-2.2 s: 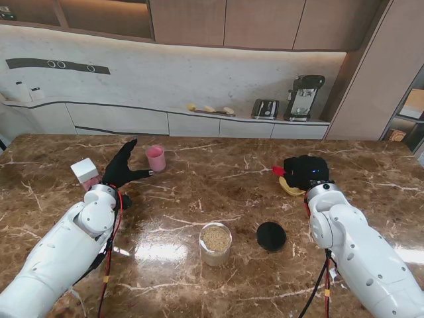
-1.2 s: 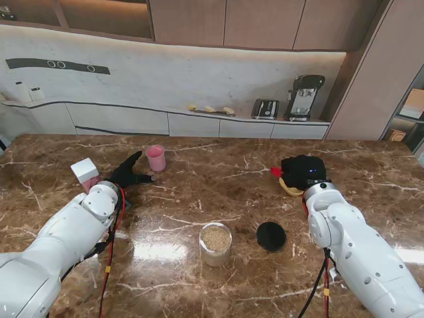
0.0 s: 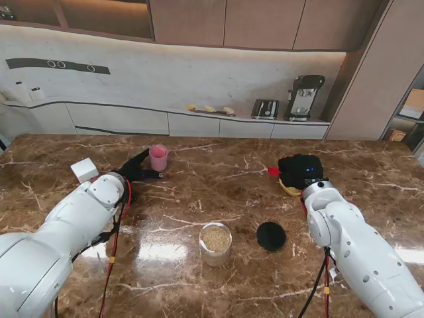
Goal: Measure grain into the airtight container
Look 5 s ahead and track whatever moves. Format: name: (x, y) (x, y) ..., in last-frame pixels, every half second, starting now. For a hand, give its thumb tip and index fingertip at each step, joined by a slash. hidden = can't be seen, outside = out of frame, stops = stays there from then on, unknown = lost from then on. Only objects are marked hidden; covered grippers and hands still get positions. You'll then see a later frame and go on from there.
left hand: (163, 176)/(150, 148) (164, 174)/(150, 147) (163, 173)/(148, 146) (163, 172)/(148, 146) (164, 172)/(151, 147) (166, 170)/(152, 147) (166, 168)/(155, 148) (164, 166)/(154, 150) (165, 167)/(155, 150) (168, 170)/(156, 151) (170, 172)/(157, 151)

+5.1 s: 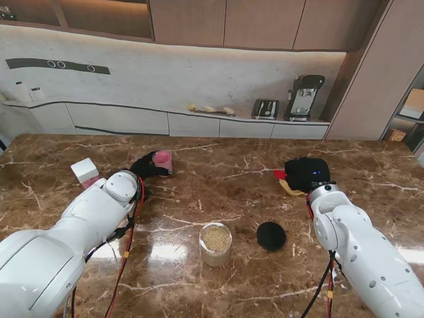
pink measuring cup: (162, 163) (164, 164) (164, 166) (163, 166) (163, 166) (168, 165) (170, 170) (169, 186) (171, 204) (171, 212) (171, 215)
red plastic scoop: (296, 177) (298, 177) (298, 178) (298, 178) (299, 178) (299, 177) (299, 175) (298, 174) (291, 184) (274, 206) (260, 218)
left hand: (171, 173)/(158, 151) (172, 172)/(158, 152) (173, 172)/(159, 153) (173, 172)/(158, 153) (175, 173)/(159, 153) (179, 173)/(164, 151) (180, 180)/(168, 155) (179, 199)/(170, 170) (179, 220)/(174, 187) (181, 229)/(175, 195) (180, 233)/(174, 198)
right hand: (286, 179)/(286, 170) (288, 179)/(288, 170) (288, 179)/(288, 171) (288, 180)/(288, 172) (288, 180)/(289, 172) (289, 179)/(289, 171) (288, 176)/(289, 168) (287, 175)/(288, 167) (280, 185)/(280, 177) (264, 208)/(262, 199) (248, 221)/(246, 212)

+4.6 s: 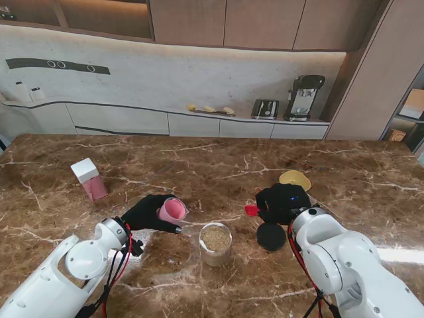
red plastic scoop: (270, 211) (256, 221) (246, 227) (241, 229) (239, 231) (239, 231) (239, 232) (238, 233) (237, 231) stops
right hand: (259, 213)/(258, 205) (244, 224)/(242, 215) (233, 231)/(230, 220) (228, 233)/(224, 222) (226, 237)/(222, 224) (226, 237)/(221, 225) (226, 239)/(221, 226) (226, 239)/(221, 227) (225, 238)/(220, 226) (223, 240)/(219, 226) (222, 243)/(219, 229)

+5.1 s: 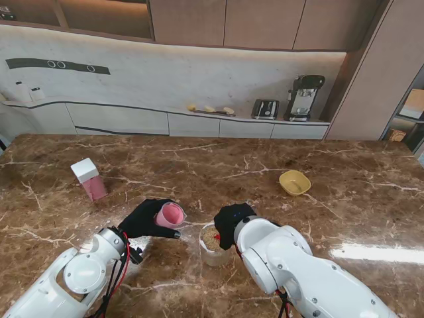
pink measuring cup: (170, 217) (170, 217) (170, 217) (170, 217) (170, 217) (170, 217) (172, 217) (175, 218) (178, 219) (182, 220) (186, 222)
red plastic scoop: (234, 233) (233, 234) (232, 235) (231, 235) (231, 236) (232, 235) (233, 234) (235, 232) (237, 230) (236, 225) (230, 220)
left hand: (180, 235)/(174, 201) (180, 235)/(175, 201) (180, 235)/(175, 201) (180, 235)/(175, 201) (180, 235)/(175, 201) (180, 235)/(175, 201) (182, 236)/(176, 201) (184, 237)/(180, 202) (187, 238)/(183, 203) (191, 240)/(187, 205) (194, 242)/(190, 206)
right hand: (221, 243)/(219, 229) (220, 242)/(218, 229) (219, 243)/(218, 231) (219, 243)/(218, 231) (219, 242)/(219, 231) (220, 241)/(220, 230) (222, 239)/(223, 229) (225, 237)/(226, 227) (228, 235)/(229, 225) (227, 231)/(228, 221) (220, 225)/(222, 215)

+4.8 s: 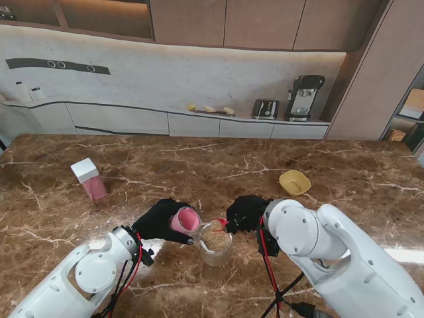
red plastic scoop: (236, 223) (223, 217) (213, 217) (211, 216) (209, 219) (211, 216) (209, 219) (211, 217) (223, 208) (235, 209) (238, 220)
right hand: (226, 228)/(228, 218) (213, 222)/(215, 212) (205, 222)/(206, 212) (202, 222)/(199, 210) (199, 226)/(191, 211) (202, 222)/(194, 208) (197, 226)/(192, 213) (198, 223)/(196, 211) (212, 213)/(211, 201) (225, 213)/(225, 201) (228, 224)/(227, 213)

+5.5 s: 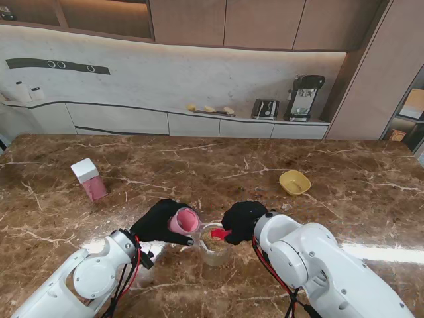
red plastic scoop: (237, 232) (236, 233) (236, 237) (236, 244) (235, 247) (234, 247) (233, 245) (233, 243) stops
right hand: (225, 238)/(224, 225) (224, 238)/(223, 225) (222, 237)/(220, 223) (221, 235)/(219, 221) (222, 237)/(224, 220) (227, 243)/(231, 223) (230, 248)/(231, 227) (232, 246)/(229, 227) (230, 242)/(227, 224) (230, 242)/(227, 221) (233, 245)/(229, 221)

